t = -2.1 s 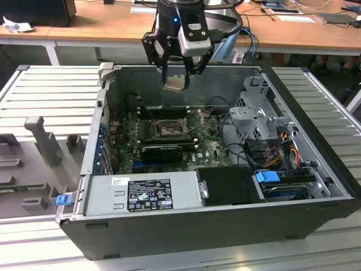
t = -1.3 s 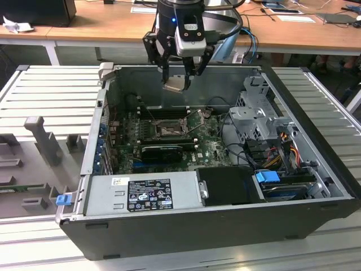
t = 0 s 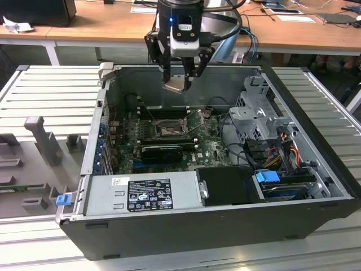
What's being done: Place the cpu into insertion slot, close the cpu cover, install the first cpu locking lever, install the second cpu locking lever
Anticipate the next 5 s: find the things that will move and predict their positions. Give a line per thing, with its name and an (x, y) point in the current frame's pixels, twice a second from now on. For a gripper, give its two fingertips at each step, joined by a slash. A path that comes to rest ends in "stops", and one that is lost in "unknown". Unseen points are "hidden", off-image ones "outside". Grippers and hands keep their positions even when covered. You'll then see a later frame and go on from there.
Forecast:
square silver CPU: (175, 85) (176, 85) (176, 85) (177, 86) (177, 86) (177, 87) (178, 88) (178, 89) (178, 90) stops
gripper: (186, 89)/(168, 83) (186, 90)/(169, 83) (186, 90)/(170, 83) (186, 92)/(171, 84) (186, 93)/(171, 84) (186, 94)/(172, 85) (186, 95)/(173, 85) (185, 96)/(174, 85) (185, 98)/(175, 87) stops

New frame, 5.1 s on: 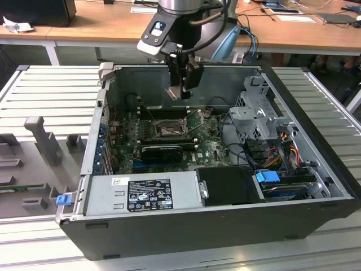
gripper: (184, 100)/(176, 88) (184, 100)/(177, 89) (183, 101)/(177, 90) (183, 102)/(178, 90) (182, 102)/(179, 90) (182, 103)/(180, 91) (181, 104)/(180, 92) stops

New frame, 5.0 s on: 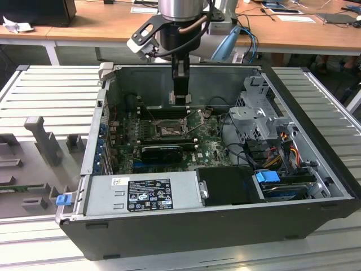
square silver CPU: (180, 98) (180, 99) (179, 101) (179, 103) (178, 107) (178, 110) (178, 113) (177, 115) (174, 116) (173, 118) (173, 120)
gripper: (181, 106)/(180, 94) (180, 107)/(180, 95) (180, 109)/(180, 97) (181, 111)/(178, 99) (180, 115)/(178, 103) (180, 118)/(178, 106) (180, 122)/(177, 110) (179, 124)/(176, 112) (175, 125)/(173, 113) (174, 127)/(172, 115) (174, 129)/(172, 117)

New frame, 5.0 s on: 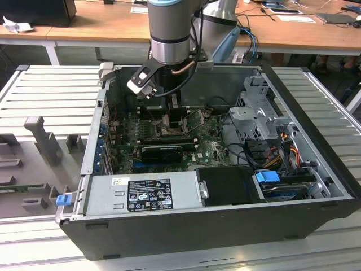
square silver CPU: (173, 120) (172, 121) (172, 123) (171, 124) (171, 125) (171, 126) stops
gripper: (174, 129)/(172, 117) (173, 129)/(171, 118) (172, 131)/(170, 119) (172, 133)/(170, 121) (171, 133)/(170, 122) stops

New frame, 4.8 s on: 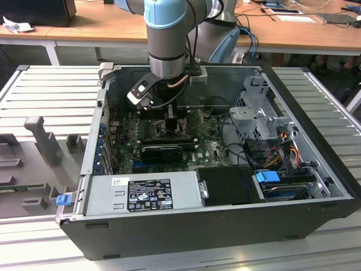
metal CPU socket cover: (193, 121) (190, 120) (187, 119) stops
gripper: (171, 135)/(170, 124) (171, 136)/(169, 123) (171, 135)/(170, 121) (171, 132)/(170, 123) (171, 128)/(170, 126) (171, 125)/(171, 125) (171, 124)/(171, 124) (171, 123)/(171, 123) (174, 123)/(174, 123) (177, 123)/(177, 123) (178, 121)/(178, 121)

